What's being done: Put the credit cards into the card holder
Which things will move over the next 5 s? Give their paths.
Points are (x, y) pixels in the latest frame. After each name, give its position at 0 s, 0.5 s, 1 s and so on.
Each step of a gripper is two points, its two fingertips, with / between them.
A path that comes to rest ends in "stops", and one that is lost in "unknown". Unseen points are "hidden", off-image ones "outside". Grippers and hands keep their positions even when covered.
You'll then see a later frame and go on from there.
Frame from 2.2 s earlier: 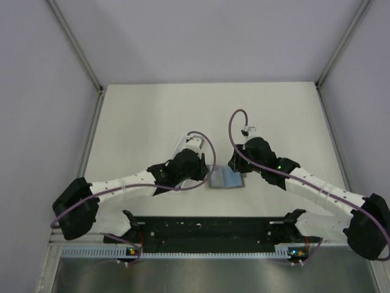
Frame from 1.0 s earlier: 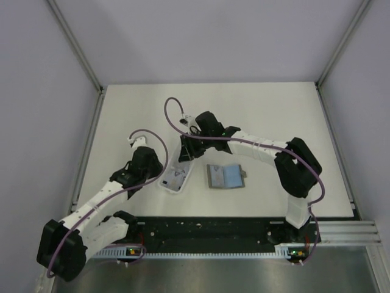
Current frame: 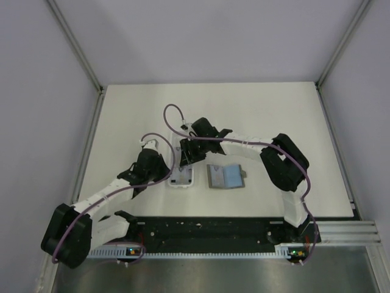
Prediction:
white plastic tray: (182, 159) (186, 163) (190, 166) (190, 166) (190, 166) (190, 166) (190, 168) (189, 166) (187, 164) (185, 161) (185, 161)
silver credit card: (182, 173) (185, 177) (188, 179) (187, 178) (187, 179) (187, 179) (188, 180) (189, 175) (191, 169) (193, 163) (200, 168)
silver credit card with emblem: (181, 157) (186, 160) (190, 163) (190, 163) hidden hidden hidden hidden hidden (188, 162) (188, 162)
grey card with black stripe: (181, 176) (184, 180) (187, 182) (186, 182) (186, 183) (186, 184) (186, 184) (185, 183) (184, 181) (183, 179) (182, 178)
robot's left gripper: (169, 172)/(170, 172) (173, 175)/(174, 175) (175, 173)/(175, 173) (174, 173)/(175, 173) (175, 173)/(175, 173) (174, 173)/(175, 173) (174, 174)/(175, 175) (174, 175)/(174, 175) (173, 174)/(174, 174) (168, 169)/(174, 168) (168, 158)/(179, 157)
robot's right gripper: (181, 166)/(187, 164) (184, 164)/(190, 161) (188, 163)/(194, 160) (190, 169)/(196, 167) (186, 174)/(191, 171) (183, 177)/(187, 174) (184, 178)/(187, 176) (180, 180)/(183, 178) (185, 185)/(186, 185) (195, 163)/(195, 163) (203, 166)/(203, 166)

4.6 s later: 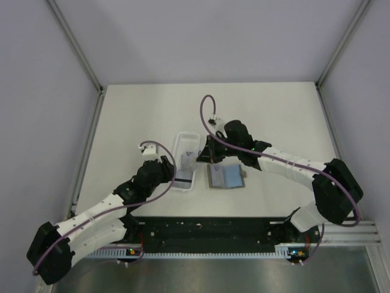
silver credit card: (193, 162) (200, 168) (206, 178) (210, 184) (212, 183) (210, 171) (198, 152) (188, 151) (195, 147) (210, 152) (217, 158)
robot's left gripper: (167, 167)/(175, 167) (170, 157)/(181, 157) (193, 163)/(199, 168) (203, 173)/(206, 180) (209, 181)/(209, 181) (208, 169)/(208, 169) (199, 149)/(199, 149) (180, 146)/(180, 146) (185, 145)/(185, 145) (206, 149)/(206, 149) (216, 162)/(216, 162)
robot's right gripper: (197, 160)/(197, 160) (203, 169)/(203, 169) (212, 182)/(212, 182) (212, 183)/(212, 183) (212, 183)/(212, 183) (225, 153)/(232, 151) (241, 155)/(249, 157) (243, 160)/(250, 163) (244, 161)/(251, 163) (244, 162)/(252, 164) (233, 158)/(237, 157)

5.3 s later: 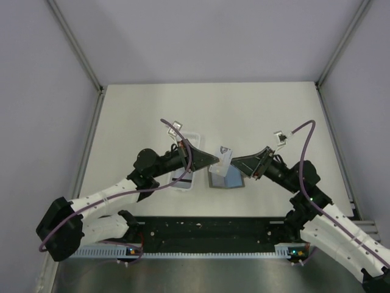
silver credit card: (221, 161) (223, 158) (223, 157) (225, 158) (227, 160) (227, 162) (231, 160) (239, 159) (245, 163) (248, 167) (247, 170)
robot's left gripper: (218, 158)/(218, 158) (219, 154)/(219, 154) (219, 153)/(219, 153) (223, 158)/(223, 158) (224, 158)/(224, 158) (224, 160)/(224, 160) (222, 163)/(225, 162) (210, 156)/(222, 144) (207, 163)/(224, 149) (201, 165)/(218, 151) (197, 156)/(215, 145)
robot's right gripper: (230, 160)/(232, 159) (230, 161)/(232, 160) (232, 162)/(234, 160) (230, 162)/(232, 161) (230, 161)/(230, 161) (230, 161)/(230, 161) (232, 159)/(232, 159) (243, 158)/(243, 158) (249, 165)/(249, 165) (251, 167)/(251, 167) (251, 168)/(251, 168)

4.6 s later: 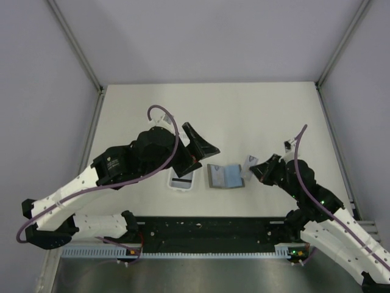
silver credit card: (249, 167) (246, 171) (245, 173) (244, 172) (244, 172) (245, 173) (246, 173) (245, 169) (243, 168) (242, 170) (242, 172)
robot's left gripper: (201, 164)/(217, 150) (198, 156)/(217, 149) (234, 158)/(237, 159) (240, 166)/(240, 166) (238, 171)/(238, 171) (235, 176)/(235, 176) (227, 179)/(227, 179) stops
robot's right gripper: (251, 167)/(251, 167) (251, 171)/(251, 171) (245, 168)/(245, 168) (245, 171)/(245, 171) (245, 171)/(245, 171) (246, 171)/(246, 171) (247, 171)/(247, 171) (247, 166)/(247, 166) (243, 168)/(243, 168) stops

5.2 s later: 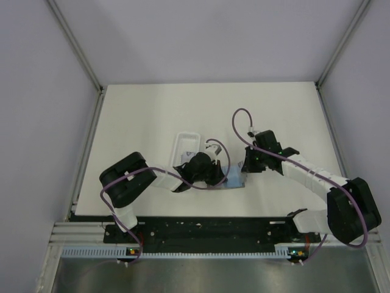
silver credit card: (242, 172) (237, 173) (233, 174) (228, 174) (222, 176) (222, 175) (225, 174) (227, 178) (228, 179) (230, 180) (233, 179)
robot's left gripper: (227, 180)/(227, 180) (227, 180)/(227, 180) (224, 183)/(224, 183) (225, 177)/(225, 177) (215, 175)/(215, 175) (208, 177)/(208, 177) (207, 179)/(207, 179) (207, 179)/(207, 179) (204, 176)/(204, 176) (207, 180)/(207, 180) (209, 182)/(209, 182)
robot's right gripper: (242, 170)/(242, 170) (237, 171)/(237, 171) (234, 176)/(234, 176) (231, 171)/(231, 171) (224, 174)/(224, 174) (222, 173)/(222, 173) (226, 172)/(226, 172) (230, 178)/(230, 178) (231, 179)/(231, 179) stops

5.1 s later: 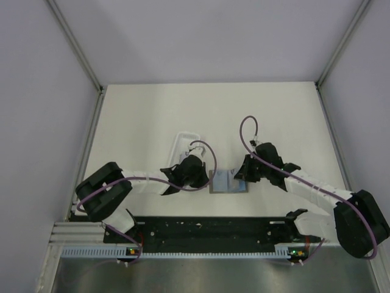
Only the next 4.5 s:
silver credit card: (233, 179) (234, 179) (233, 178) (232, 179) (231, 180) (229, 181) (228, 181) (227, 181) (224, 182) (223, 183)
robot's right gripper: (235, 177)/(235, 177) (237, 178)/(237, 178) (234, 175)/(234, 175) (234, 176)/(234, 176) (233, 177)/(233, 177) (231, 178)/(231, 178) (229, 178)/(229, 178) (228, 179)/(228, 179) (225, 180)/(225, 180) (225, 181)/(227, 182)

